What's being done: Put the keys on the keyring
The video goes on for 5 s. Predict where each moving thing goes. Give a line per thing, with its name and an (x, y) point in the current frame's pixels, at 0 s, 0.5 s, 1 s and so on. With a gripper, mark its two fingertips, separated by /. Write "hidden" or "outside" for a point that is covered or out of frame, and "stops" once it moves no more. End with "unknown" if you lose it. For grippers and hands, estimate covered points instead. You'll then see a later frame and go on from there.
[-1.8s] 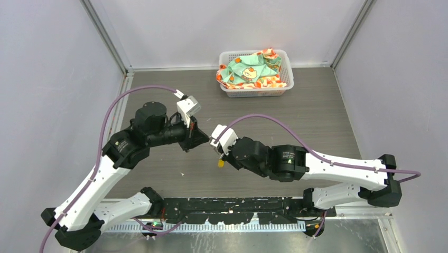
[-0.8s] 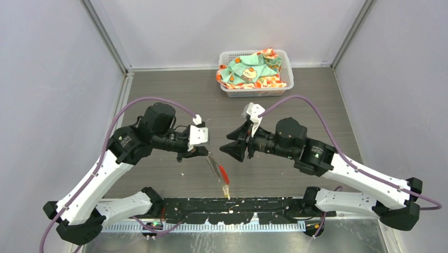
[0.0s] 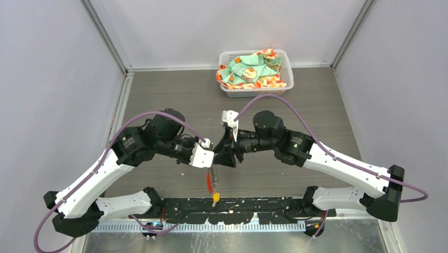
red-headed key: (209, 180) (216, 170) (215, 170) (214, 170) (215, 173) (214, 177) (214, 178) (210, 179) (207, 177) (213, 179) (229, 171)
yellow-headed key: (216, 198) hidden hidden hidden hidden hidden (204, 185) (207, 185) (213, 177) (210, 187) hidden
robot's left gripper: (208, 157)/(208, 158) (208, 156)/(208, 157) (208, 158)/(208, 159) (206, 148)/(206, 162) (212, 152)/(211, 162) (214, 161)/(213, 163) (212, 161)/(212, 161) (212, 159)/(212, 159) (212, 159)/(212, 160) (212, 158)/(212, 158) (212, 156)/(211, 169)
robot's right gripper: (211, 161)/(212, 152) (210, 161)/(211, 154) (209, 158)/(209, 158) (219, 154)/(219, 154) (217, 157)/(217, 157) (215, 160)/(215, 160) (216, 165)/(218, 149) (218, 161)/(219, 152) (215, 161)/(215, 154) (213, 155)/(213, 155) (222, 154)/(222, 154)

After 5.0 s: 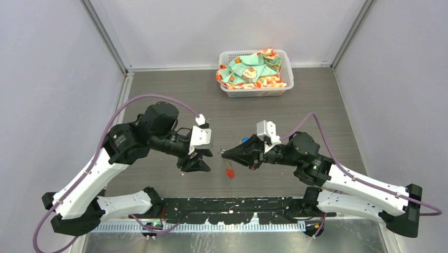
metal keyring: (223, 152) (222, 153) (221, 154) (218, 157) (216, 160) (216, 158) (215, 158) (216, 157) (218, 153) stops
red-headed key: (230, 171) (227, 172) (225, 174) (222, 177) (215, 180) (212, 176) (212, 178) (214, 178) (218, 174) stops
yellow-headed key: hidden hidden (232, 168) (225, 178) (218, 187) hidden hidden (217, 187) hidden (215, 167) (220, 167)
robot's left gripper: (212, 157)/(211, 169) (217, 154)/(217, 162) (220, 155)/(220, 157) (216, 159)/(216, 159) (215, 159)/(215, 159) (214, 158)/(214, 159) (214, 157)/(214, 158) (213, 158)/(213, 158) (213, 149)/(213, 166) (214, 151)/(214, 160) (219, 150)/(219, 157)
robot's right gripper: (222, 153)/(222, 153) (222, 152)/(222, 152) (221, 152)/(221, 152) (220, 153)/(221, 139) (218, 162)/(218, 152) (217, 158)/(217, 151) (216, 153)/(216, 153) (214, 154)/(214, 154) (220, 150)/(220, 150) (222, 146)/(222, 146) (224, 146)/(224, 146)

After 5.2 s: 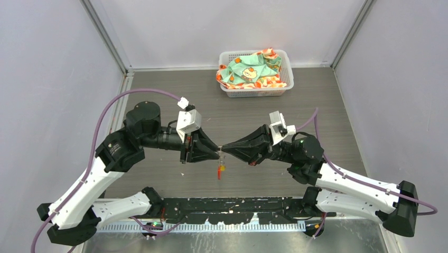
metal keyring: (221, 150) (220, 150) (214, 146) (209, 148) (207, 149) (202, 157) (201, 161) stops
red-headed key: (219, 171) (221, 173) (216, 166) (212, 163) (210, 166) (206, 173) (206, 176) stops
yellow-headed key: (223, 166) (224, 175) (213, 166) (209, 160) (213, 157) (209, 166) (205, 174) stops
blue-headed key: hidden hidden hidden hidden (247, 140) (247, 140) hidden hidden hidden hidden (239, 146)
robot's left gripper: (219, 151)/(219, 156) (219, 152)/(219, 153) (212, 145)/(212, 146) (208, 145)/(208, 145) (210, 139)/(210, 140) (198, 160)/(198, 161) stops
robot's right gripper: (222, 146)/(222, 146) (221, 148)/(221, 148) (229, 151)/(230, 138) (222, 148)/(228, 136) (228, 144)/(238, 133) (243, 136)/(256, 133) (241, 143)/(248, 140) (239, 141)/(243, 138) (240, 142)/(244, 139) (244, 139)/(244, 139) (236, 145)/(236, 145)

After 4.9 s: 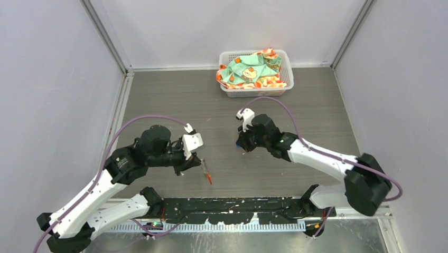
metal keyring: (202, 161) (203, 161) (203, 161) (203, 161) (204, 158) (197, 146) (188, 151) (185, 155) stops
red-headed key: (209, 177) (208, 177) (208, 177) (208, 176) (210, 173) (205, 162) (196, 170) (193, 173) stops
yellow-headed key: (208, 175) (208, 174) (207, 173) (205, 174) hidden (202, 160) (194, 169) (194, 172) stops
blue-headed key: (239, 146) hidden hidden (229, 168) (229, 168) (229, 168) (229, 168) hidden hidden hidden hidden
robot's left gripper: (200, 162)/(200, 162) (201, 163)/(201, 163) (201, 162)/(201, 162) (201, 161)/(201, 161) (202, 158)/(202, 158) (196, 148)/(196, 148) (186, 153)/(186, 154) (181, 160)/(181, 160) stops
robot's right gripper: (237, 143)/(237, 143) (234, 155)/(234, 155) (228, 167)/(228, 167) (232, 166)/(236, 163) (230, 157)/(245, 155) (249, 155)/(268, 153) (236, 157)/(251, 152) (223, 159)/(234, 152) (224, 162)/(231, 158) (227, 162)/(232, 160) (234, 163)/(236, 161)

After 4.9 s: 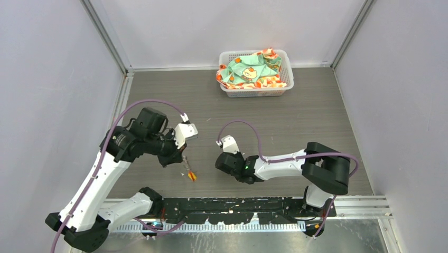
blue-headed key: hidden (234, 174) hidden hidden hidden hidden hidden (223, 171) (224, 173) (223, 175) (214, 177)
robot's right gripper: (233, 163)/(236, 161) (234, 163)/(234, 163) (223, 167)/(223, 167) (221, 166)/(223, 165) (218, 168)/(223, 164) (222, 170)/(229, 166) (221, 169)/(226, 167) (223, 168)/(225, 167) (223, 169)/(223, 169) (222, 168)/(222, 168) (216, 174)/(216, 174)

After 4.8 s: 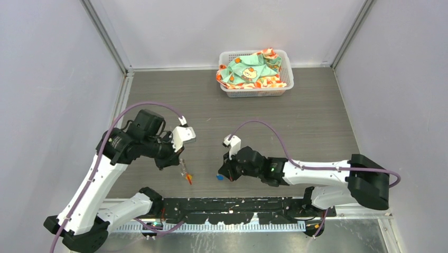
metal keyring: (181, 161) (184, 161) (188, 163) stops
red-headed key: (188, 178) (193, 178) (194, 180) (196, 181) stops
yellow-headed key: (189, 176) (192, 177) (194, 179) stops
blue-headed key: (221, 177) (200, 177) (196, 174) (193, 171) stops
robot's left gripper: (179, 162)/(179, 163) (182, 163)/(182, 163) (185, 163)/(185, 163) (189, 163)/(189, 164) stops
robot's right gripper: (220, 171)/(220, 171) (201, 169)/(201, 169) (195, 166)/(195, 166) (192, 163)/(192, 163) (191, 161)/(191, 161) (192, 160)/(192, 160) stops

